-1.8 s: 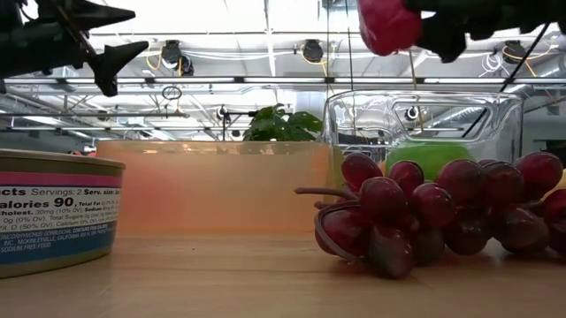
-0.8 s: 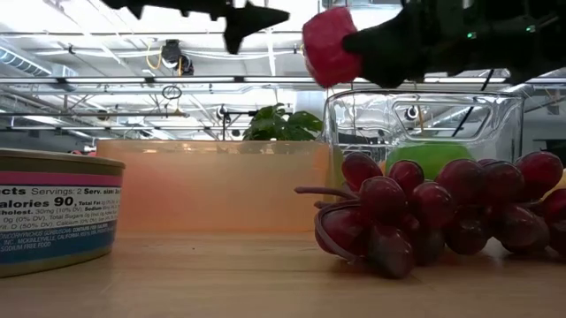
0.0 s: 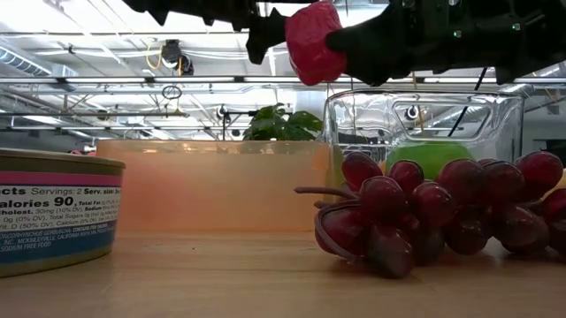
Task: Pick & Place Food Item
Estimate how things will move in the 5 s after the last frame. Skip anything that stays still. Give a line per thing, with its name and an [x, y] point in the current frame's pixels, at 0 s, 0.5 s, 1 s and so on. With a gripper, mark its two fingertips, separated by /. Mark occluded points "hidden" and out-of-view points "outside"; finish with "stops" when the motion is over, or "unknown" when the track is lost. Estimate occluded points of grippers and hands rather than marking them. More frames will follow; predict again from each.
red bell pepper: [316, 42] [317, 38] [319, 35] [337, 64] [353, 108] [360, 151] [356, 171] [354, 181] stops
robot's left gripper: [314, 24]/outside [311, 10]/[311, 1] outside [325, 12]/[325, 7] [349, 75]/[349, 72] [339, 116]/[341, 112] [339, 117]/[342, 109] [332, 107]/[337, 85] [269, 15]/outside [206, 36]/[204, 15] [161, 57]/[156, 40]
robot's right gripper: [317, 73]/[315, 84] [318, 68]/[316, 79] [325, 75]/[322, 91] [371, 40]/[361, 64] [381, 26]/[369, 51] [381, 27]/[369, 51] [381, 27]/[369, 51] [384, 29]/[371, 55] outside/[401, 23] outside/[417, 11] outside/[418, 20]

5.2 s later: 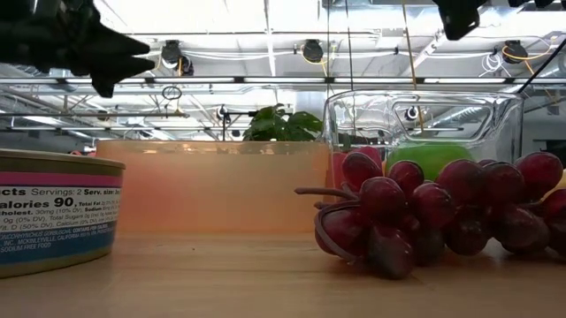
robot's left gripper: [155, 62]/[148, 46] [149, 78]/[142, 65] [144, 83]/[136, 69] stops
robot's right gripper: outside/[415, 19] outside/[414, 17] outside/[415, 18] outside/[411, 27] [431, 7]/[406, 39] [431, 29]/[413, 57] outside/[427, 10] outside outside outside outside

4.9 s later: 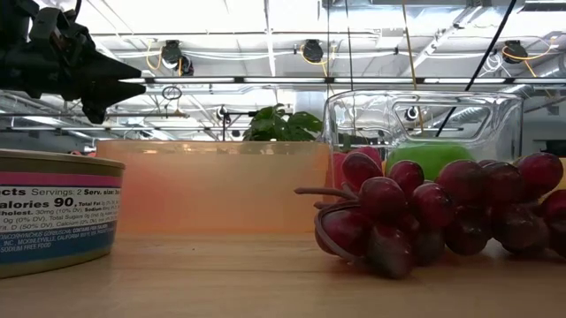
yellow-orange toy food: [564, 178] [564, 183] hidden hidden hidden hidden [423, 37] [391, 106] [400, 119] [409, 131] [416, 143]
clear plastic bin: [423, 159] [423, 159] [423, 159] [423, 159] [423, 159] [423, 159] [423, 159] [424, 159] [431, 158] [437, 157] [442, 156]
robot's right gripper: outside outside outside outside outside outside/[483, 21] [375, 93]/[371, 103] [391, 149]/[382, 156] [416, 175]/[400, 180] [426, 176]/[403, 182] [424, 150]/[400, 166]

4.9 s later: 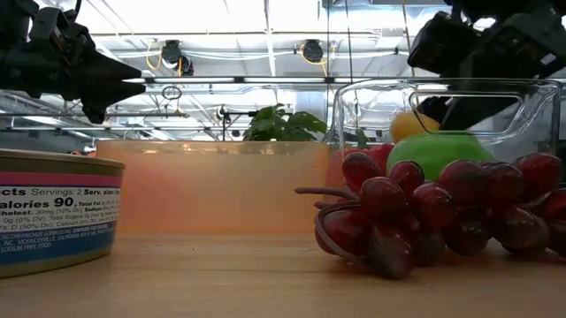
yellow-orange toy food: [416, 141] [416, 148] [413, 154] [409, 160] [406, 164] [408, 172] [412, 178] [414, 175] [413, 178] stops
clear plastic bin: [442, 156] [442, 156] [442, 156] [433, 159] [431, 159] stops
green apple: [440, 179] [440, 179] [432, 179] [414, 180] [405, 180] [396, 180] [389, 180] stops
robot's right gripper: [425, 163]/[402, 176] [426, 93]/[403, 125] [442, 128]/[409, 164] [440, 113]/[407, 151] [427, 125]/[401, 151] [437, 151]/[408, 173] [441, 134]/[409, 162] [409, 142]/[390, 160] [447, 133]/[415, 168] [448, 79]/[412, 123] outside/[438, 53]

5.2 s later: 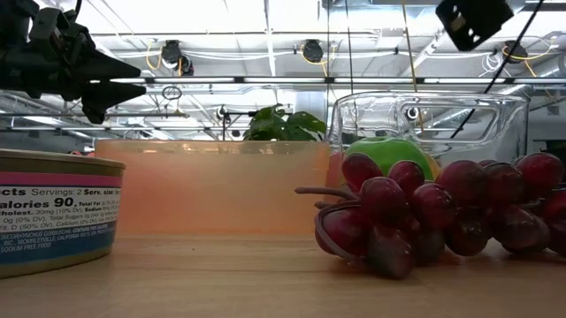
bunch of red grapes: [451, 212] [451, 212] [451, 212] [451, 212] [455, 213] [463, 215] [496, 177] hidden [469, 26] [461, 57] [448, 108]
robot's right gripper: outside/[439, 21] outside/[391, 40] [480, 198]/[390, 193] [547, 131]/[431, 136] [507, 293]/[418, 238] [517, 303]/[443, 260] [505, 220]/[498, 219] outside [451, 1]/[449, 2] [464, 71]/[462, 73] [433, 110]/[431, 111]

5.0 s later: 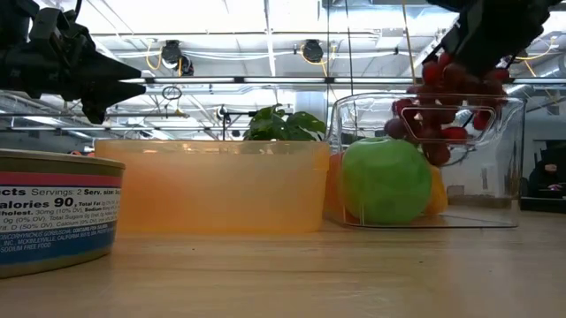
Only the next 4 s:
bunch of red grapes: [448, 108] [453, 114] [456, 127] [459, 147] [459, 152] [454, 150] [448, 138] [458, 155] [460, 157]
robot's right gripper: [433, 110]/[431, 111] [435, 108]/[429, 112] [442, 97]/[419, 115] [445, 107]/[423, 127] [453, 174]/[436, 178] [436, 141]/[427, 146] [430, 127]/[420, 133] [434, 123]/[416, 135] [435, 141]/[434, 141]

